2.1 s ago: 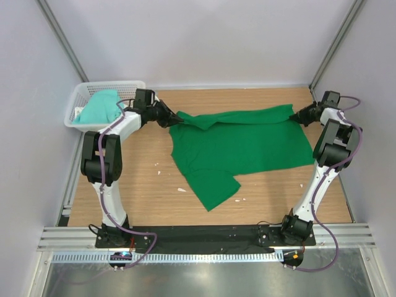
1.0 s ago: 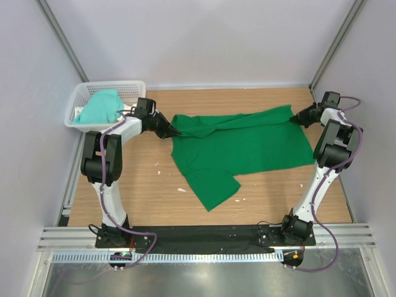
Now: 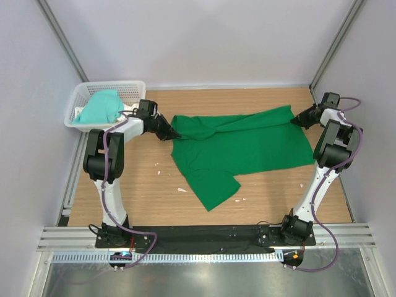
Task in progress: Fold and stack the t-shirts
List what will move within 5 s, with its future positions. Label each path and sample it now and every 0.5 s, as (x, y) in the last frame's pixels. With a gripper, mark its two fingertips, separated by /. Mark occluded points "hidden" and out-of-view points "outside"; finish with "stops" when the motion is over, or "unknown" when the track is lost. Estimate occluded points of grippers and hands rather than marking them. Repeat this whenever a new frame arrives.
robot's left gripper: (180, 136)/(180, 136) (180, 137)/(180, 137) (172, 130)/(180, 123) (175, 120)/(183, 115) (175, 121)/(183, 116) (179, 119)/(182, 117) (178, 122)/(178, 122) (177, 122)/(179, 120) (172, 120)/(179, 114) (183, 123)/(189, 119) (186, 124)/(191, 120)
robot's right gripper: (292, 121)/(292, 121) (292, 121)/(292, 121) (296, 98)/(303, 107) (287, 100)/(292, 107) (284, 103)/(289, 109) (285, 104)/(288, 108) (289, 109)/(289, 109) (291, 107)/(291, 108) (295, 106)/(301, 114) (299, 111)/(304, 116) (297, 114)/(301, 119)

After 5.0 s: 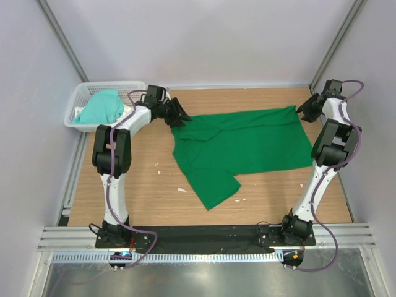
robot's left gripper: (186, 124)/(191, 120) (186, 126)/(191, 122) (187, 127)/(192, 123) (192, 123)/(197, 119) (186, 127)/(195, 122) (178, 137)/(187, 133) (185, 137)/(188, 135) (187, 133)/(187, 133) (186, 128)/(186, 128) stops
robot's right gripper: (297, 113)/(301, 119) (296, 118)/(300, 123) (301, 124)/(301, 124) (299, 118)/(307, 126) (243, 116)/(252, 124) (205, 130)/(212, 136) (206, 136)/(211, 141) (206, 134)/(207, 134) (206, 119)/(209, 124) (209, 123)/(213, 129) (208, 124)/(211, 130)

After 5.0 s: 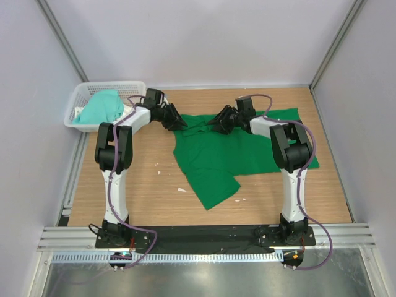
robot's left gripper: (183, 128)/(187, 125) (182, 129)/(188, 124) (179, 131)/(186, 125) (181, 132)/(185, 128) (184, 128)/(184, 128) (181, 129)/(185, 126) (178, 122)/(183, 118) (194, 129)/(197, 127) (190, 137)/(194, 134) (190, 123)/(195, 121) (191, 128)/(195, 125)
robot's right gripper: (208, 124)/(211, 130) (208, 126)/(212, 131) (208, 128)/(211, 132) (209, 128)/(210, 130) (209, 126)/(209, 126) (210, 120)/(210, 121) (209, 114)/(210, 119) (214, 114)/(217, 119) (219, 112)/(223, 116) (245, 119)/(248, 120) (221, 117)/(221, 117)

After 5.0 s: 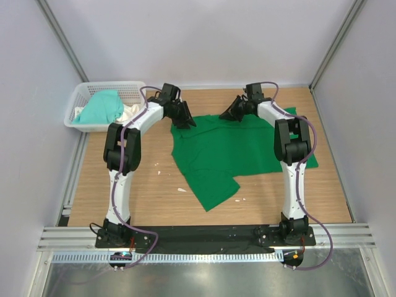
green t-shirt: (238, 150) (238, 150) (239, 151) (238, 151) (237, 150) (232, 146) (230, 142) stops
robot's left gripper: (191, 127)/(195, 125) (192, 127)/(196, 124) (192, 126)/(197, 123) (190, 132)/(195, 129) (187, 134)/(192, 131) (179, 124)/(186, 120) (174, 124)/(184, 121) (174, 176)/(183, 173) (176, 173)/(183, 170) (179, 169)/(183, 167) (180, 168)/(180, 168)
robot's right gripper: (220, 118)/(220, 118) (220, 124)/(220, 124) (219, 133)/(219, 133) (222, 119)/(227, 123) (243, 123)/(252, 126) (237, 114)/(247, 116) (260, 109)/(272, 118) (283, 144)/(294, 156) (296, 155)/(306, 167) (299, 152)/(309, 164) (302, 156)/(308, 165)

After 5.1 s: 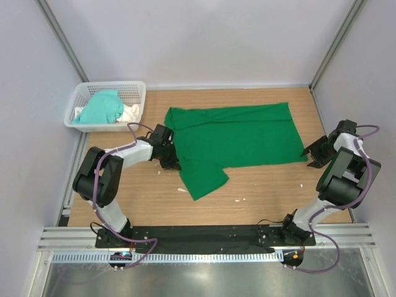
green t-shirt: (230, 142) (230, 142) (230, 142) (230, 141) (229, 134) (229, 130) (229, 127) stops
robot's left gripper: (180, 168)/(180, 168) (180, 167)/(180, 167) (180, 165)/(180, 165) (180, 165)/(180, 165) (177, 146)/(177, 146) (178, 137)/(178, 137) (176, 131)/(176, 131) stops
robot's right gripper: (302, 157)/(308, 165) (301, 158)/(306, 165) (304, 161)/(305, 162) (304, 160)/(304, 160) (307, 141)/(307, 141) (299, 132)/(299, 132) (298, 127)/(298, 127) (296, 126)/(296, 126) (296, 124)/(296, 124) (294, 124)/(294, 124) (293, 122)/(295, 124)

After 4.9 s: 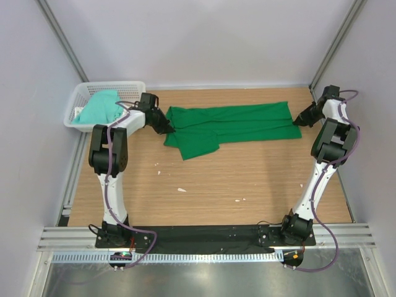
robot's left gripper: (174, 131)/(174, 131) (169, 132)/(176, 126) (179, 163)/(188, 159) (181, 161)/(189, 158) (186, 157)/(186, 157) (189, 134)/(189, 134) (185, 129)/(185, 129) (188, 128)/(188, 128) (188, 138)/(188, 138) (190, 143)/(190, 143) (193, 125)/(193, 125)
robot's right gripper: (293, 123)/(294, 124) (281, 107)/(291, 116) (221, 134)/(229, 139) (215, 145)/(224, 149) (214, 148)/(217, 150) (210, 127)/(210, 127) (211, 126)/(211, 126) (213, 126)/(213, 126) (216, 128)/(216, 128) (218, 128)/(218, 128) (217, 121)/(217, 121)

